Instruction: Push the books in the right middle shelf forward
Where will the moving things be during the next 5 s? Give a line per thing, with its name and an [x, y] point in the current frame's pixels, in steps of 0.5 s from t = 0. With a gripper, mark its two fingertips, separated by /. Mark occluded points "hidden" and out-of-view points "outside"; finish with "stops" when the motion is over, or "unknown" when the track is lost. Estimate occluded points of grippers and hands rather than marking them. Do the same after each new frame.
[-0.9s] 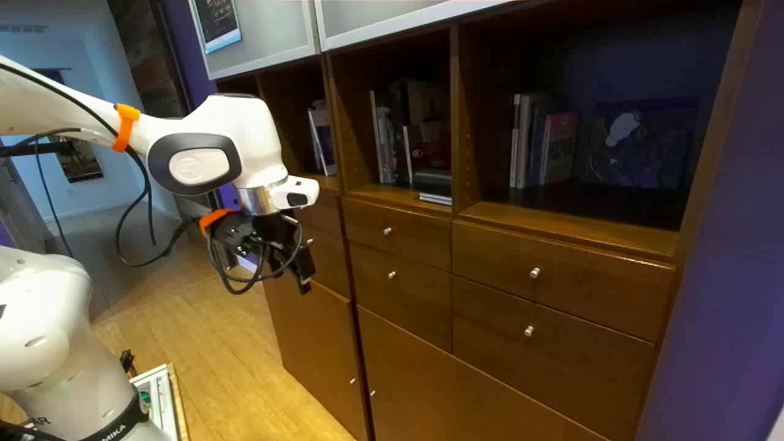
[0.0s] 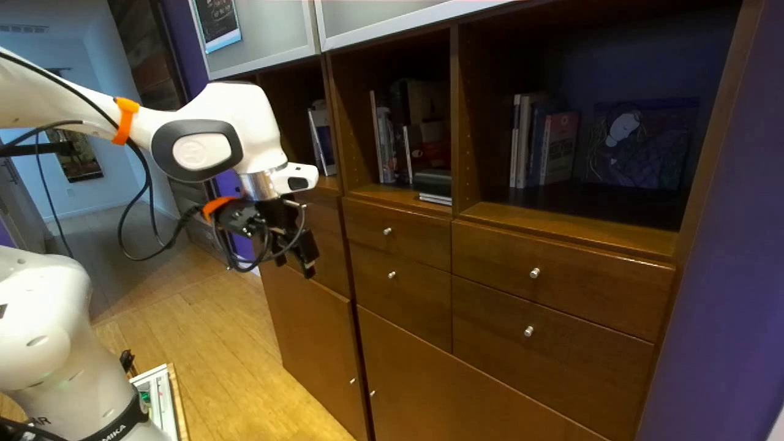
gripper: [310, 276]/[285, 265] [318, 213]/[291, 212] [334, 167]/[311, 169] [336, 164]/[314, 165] [362, 164]/[341, 162] [404, 175]/[377, 173] [421, 189]/[400, 186] [423, 200]/[417, 199] [427, 196]/[427, 196] [422, 201]/[422, 201] [433, 204]/[433, 204]

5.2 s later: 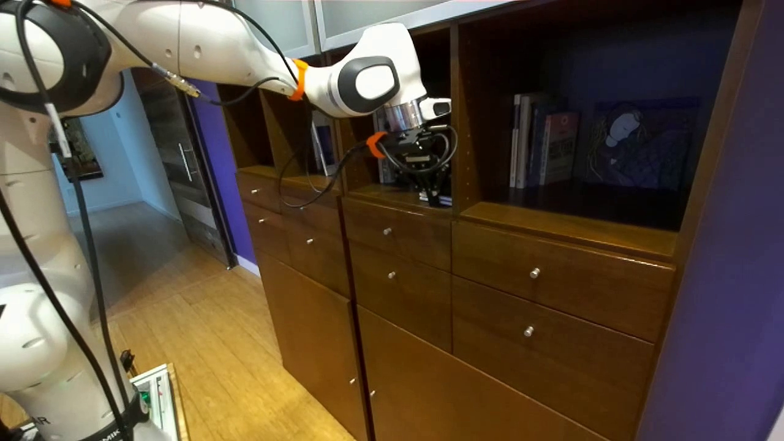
stack of flat books: [442, 186] [442, 186] [444, 185] [452, 182] [461, 178] hidden hidden hidden [468, 174] stops
gripper: [437, 205]/[436, 205] [438, 205]/[438, 205] [440, 204]/[439, 204] [446, 197]/[446, 197] [456, 194]/[456, 194] [466, 190]/[465, 190] [466, 189]/[466, 189] [457, 192]/[457, 192] [432, 200]/[431, 200] [401, 158]/[393, 158] [351, 133]/[326, 135]

